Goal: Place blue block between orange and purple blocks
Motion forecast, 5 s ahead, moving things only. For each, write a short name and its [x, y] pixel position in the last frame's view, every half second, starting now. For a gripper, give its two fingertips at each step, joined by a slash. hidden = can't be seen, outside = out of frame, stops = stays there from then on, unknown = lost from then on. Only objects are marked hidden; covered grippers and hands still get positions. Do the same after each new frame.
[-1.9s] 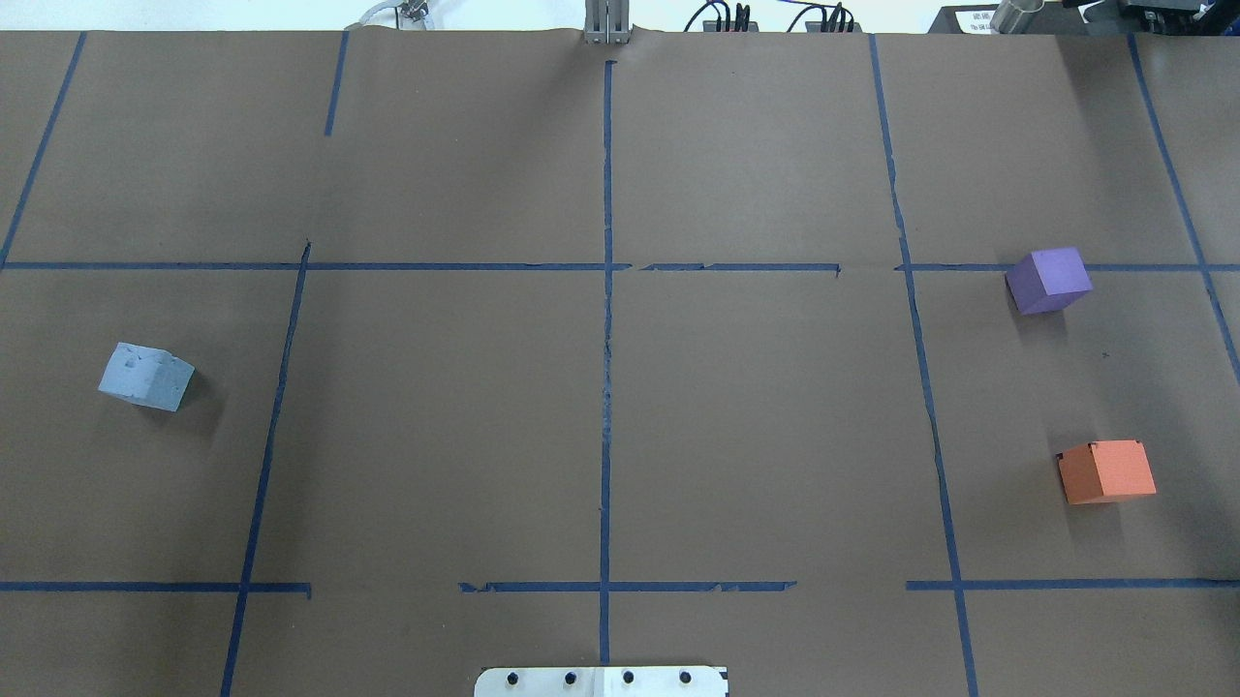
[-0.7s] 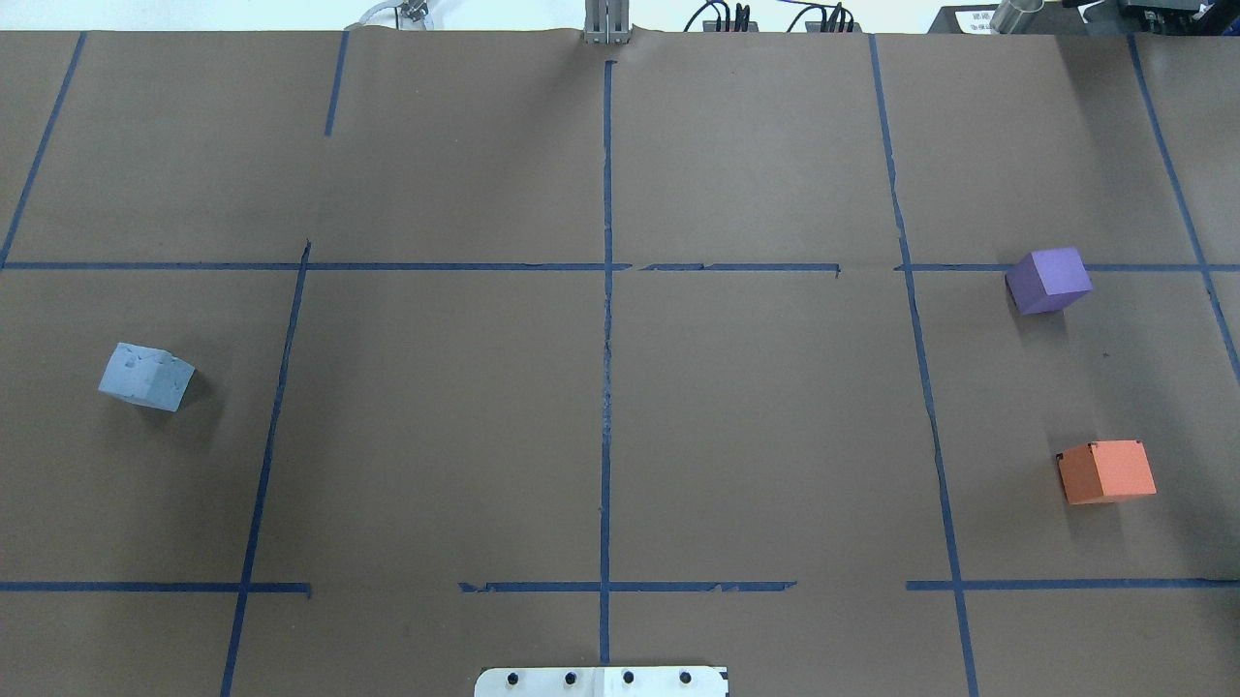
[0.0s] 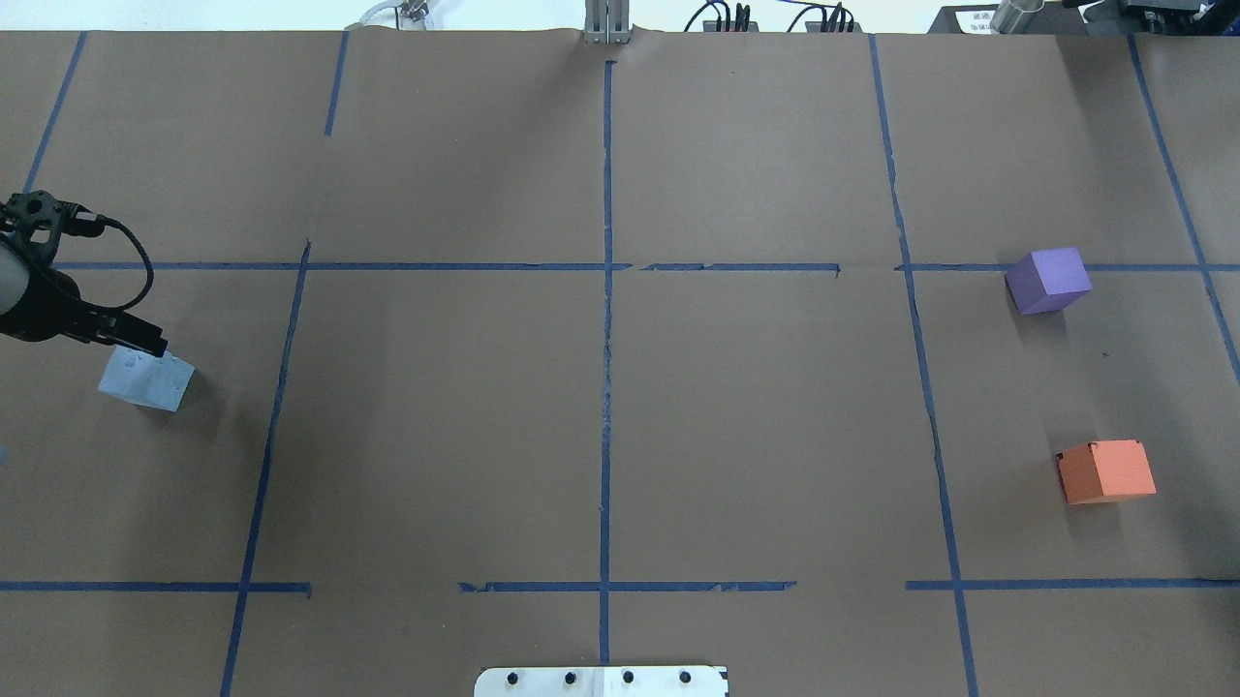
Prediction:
light blue block: [147, 378] [147, 378] [149, 378] [178, 362] [328, 334] [495, 349] [558, 372] [591, 389] stops
robot's left gripper: [92, 335]/[160, 348] [109, 360]/[176, 374] [121, 382]/[186, 394] [161, 373]/[203, 381] [298, 319]/[343, 321] [479, 363]/[525, 362] [566, 396]/[611, 395] [563, 398]/[625, 398] [515, 347]/[592, 347] [316, 284]/[393, 300] [4, 232]/[82, 260]
robot's right gripper: outside outside outside outside outside outside outside outside outside outside [1113, 230]/[1186, 211]

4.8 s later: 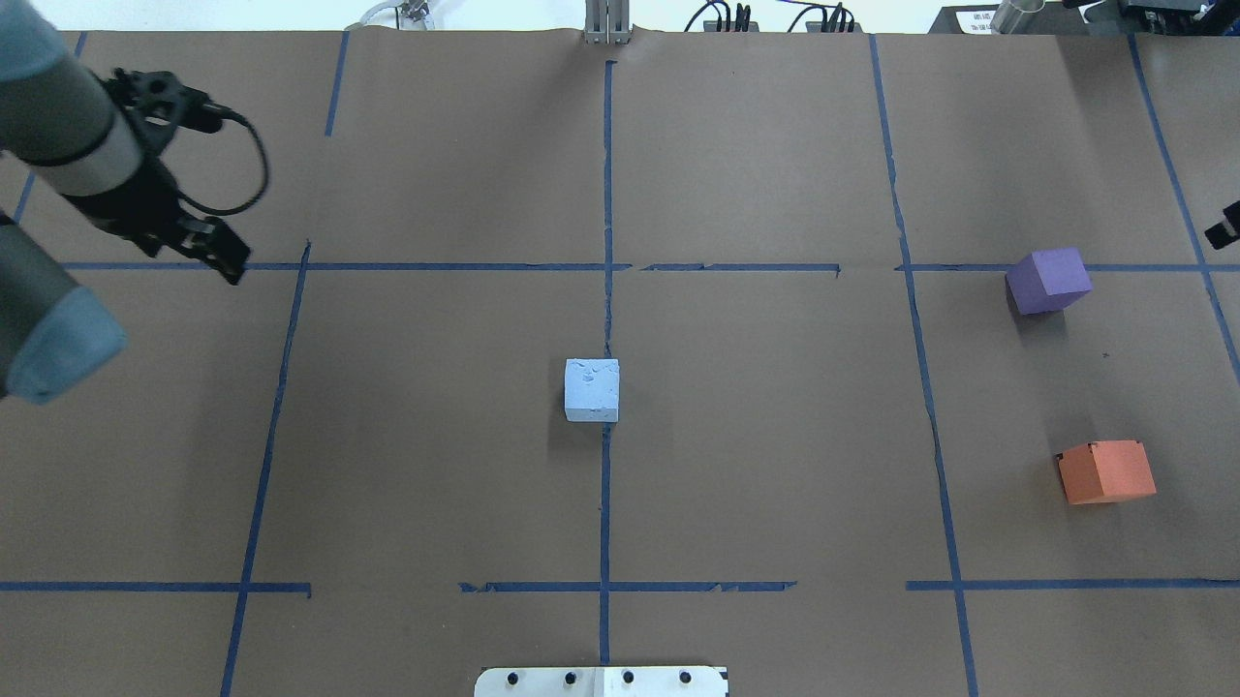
light blue block: [591, 389] [591, 389] [591, 389] [591, 389] [591, 389] [593, 389] [597, 389] [615, 357] [739, 319] [938, 321] [1051, 341]
robot's left gripper: [147, 249]/[223, 275] outside outside outside stops
robot's right gripper: [1203, 241]/outside [956, 232]/[1034, 222] [724, 296]/[807, 294] [565, 321]/[643, 325] [555, 342]/[629, 345] [564, 384]/[636, 384] [567, 409]/[636, 408] [590, 369]/[636, 368] [704, 322]/[750, 320] [913, 333]/[961, 325] [1039, 356]/[1089, 347]

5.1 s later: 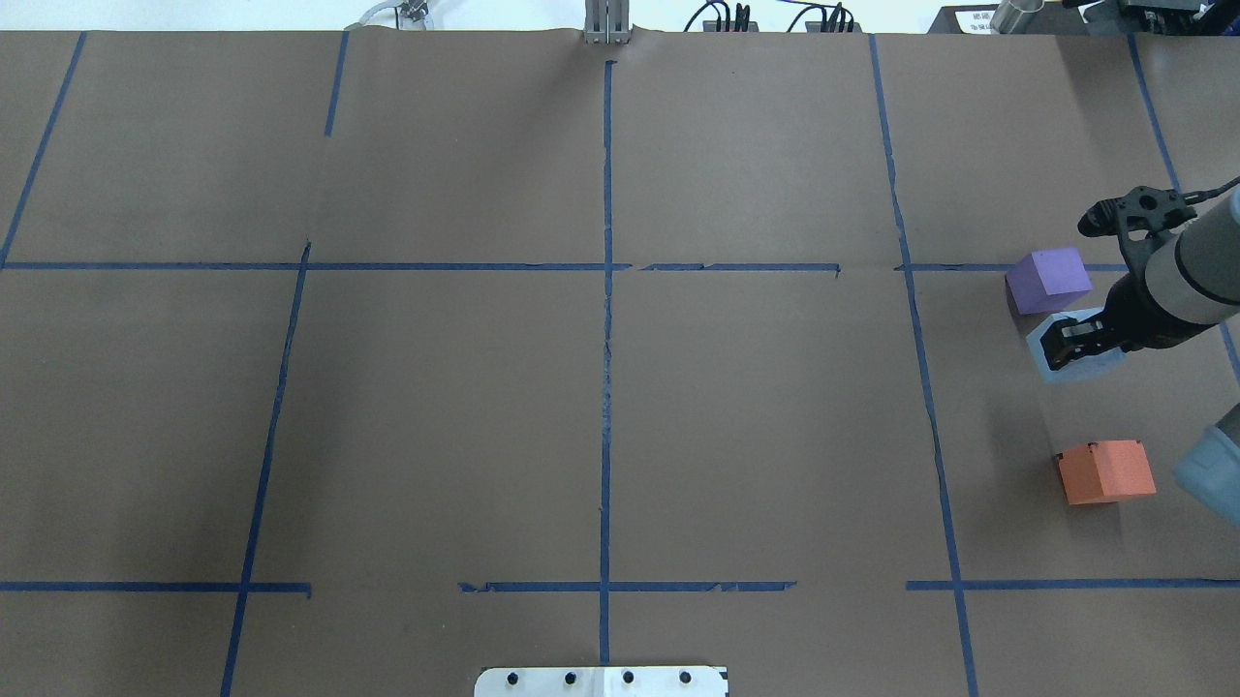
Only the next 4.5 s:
light blue block: [1071, 345] [1080, 358] [1074, 356] [1069, 374] stops
robot's right gripper: [1048, 361]/[1097, 353] [1056, 371]/[1104, 366] [1048, 368]/[1092, 366] [1046, 386]/[1095, 382] [1062, 367]/[1133, 362] outside outside outside stops

